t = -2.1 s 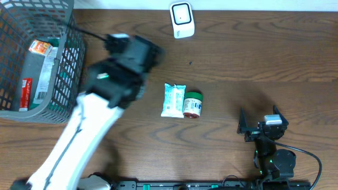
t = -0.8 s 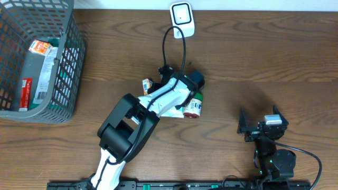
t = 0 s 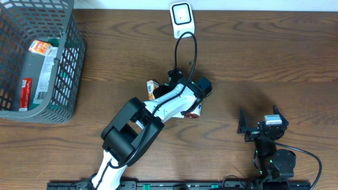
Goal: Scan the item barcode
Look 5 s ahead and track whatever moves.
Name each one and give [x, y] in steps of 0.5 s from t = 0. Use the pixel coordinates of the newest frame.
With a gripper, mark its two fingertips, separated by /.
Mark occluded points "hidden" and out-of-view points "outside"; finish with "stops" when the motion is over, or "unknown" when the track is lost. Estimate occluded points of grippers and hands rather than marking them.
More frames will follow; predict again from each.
left gripper: [152, 93]/[161, 89] [152, 93]/[161, 89] [152, 94]/[161, 89] [153, 94]/[163, 88] [155, 91]/[166, 85] [124, 70]/[136, 66] [63, 44]/[74, 40] [30, 46]/[41, 35] [31, 48]/[40, 36] [38, 52]/[45, 40] [40, 53]/[47, 41]

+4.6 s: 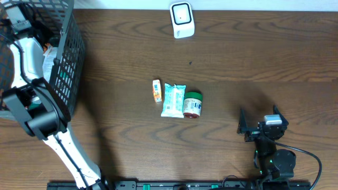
small orange tissue pack: [41, 47] hidden hidden hidden [39, 54] [65, 79] [65, 79] [65, 79] [65, 79] [57, 79] [34, 79]
left gripper: [39, 53]/[46, 41] [40, 53]/[47, 42] [38, 50]/[43, 41] [30, 43]/[36, 34] [16, 43]/[22, 35] [13, 52]/[21, 44] [33, 65]/[44, 56] [45, 79]/[54, 68] [51, 82]/[57, 72] [45, 80]/[49, 73] [25, 84]/[29, 73]

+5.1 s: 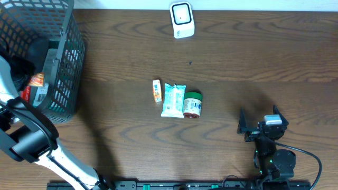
left gripper: [26, 85]/[31, 72] [27, 81]/[36, 70] [29, 76]/[40, 68] [32, 78]/[42, 71] [34, 83]/[44, 75] [25, 73]/[34, 68] [25, 73]/[35, 68] [27, 75]/[38, 70] [27, 76]/[38, 71] [28, 77]/[39, 73] [34, 83]/[41, 76]

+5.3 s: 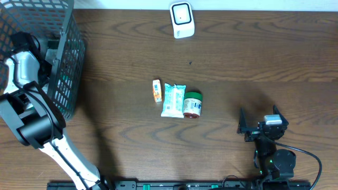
left gripper: [36, 85]/[42, 78] [29, 78]/[36, 71] [23, 82]/[32, 79] [57, 86]/[67, 84] [101, 89]/[111, 87] [132, 90]/[142, 88] [109, 81]/[121, 79] [87, 72]/[99, 70] [58, 66]/[71, 65] [12, 75]/[24, 73] [11, 84]/[23, 79]

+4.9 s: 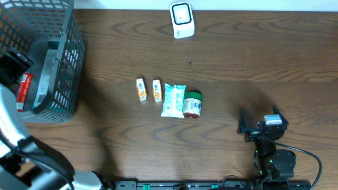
large green and white flat package: [50, 74] [50, 74] [50, 74] [50, 74] [51, 74] [54, 72] [55, 69] [51, 63] [27, 45] [42, 47] [89, 67]
left gripper: [9, 83]/[21, 80] [18, 84]/[31, 78] [27, 85]/[41, 77] [36, 82]/[50, 72] [44, 80]/[54, 66] [46, 81]/[55, 69] [49, 79]/[54, 71] [44, 73]/[48, 67] outside outside [108, 87]/[111, 82]

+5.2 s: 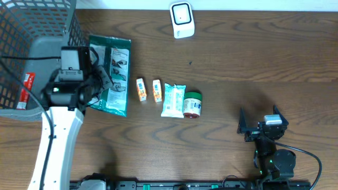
large green and white flat package: [108, 75] [114, 81] [119, 88] [123, 92] stops
red stick sachet: [26, 91] [26, 91] [26, 91] [26, 91] [26, 91] [26, 91] [26, 91] hidden hidden [31, 90] [40, 85]
left gripper: [108, 87]/[111, 82] [111, 89]/[114, 84] [114, 92]/[117, 86] [106, 89]/[112, 79] [54, 72]/[63, 63] [21, 69]/[32, 61] [17, 85]/[30, 78] [26, 92]/[40, 87] [28, 91]/[42, 87] [30, 88]/[41, 84] [40, 82]/[47, 79]

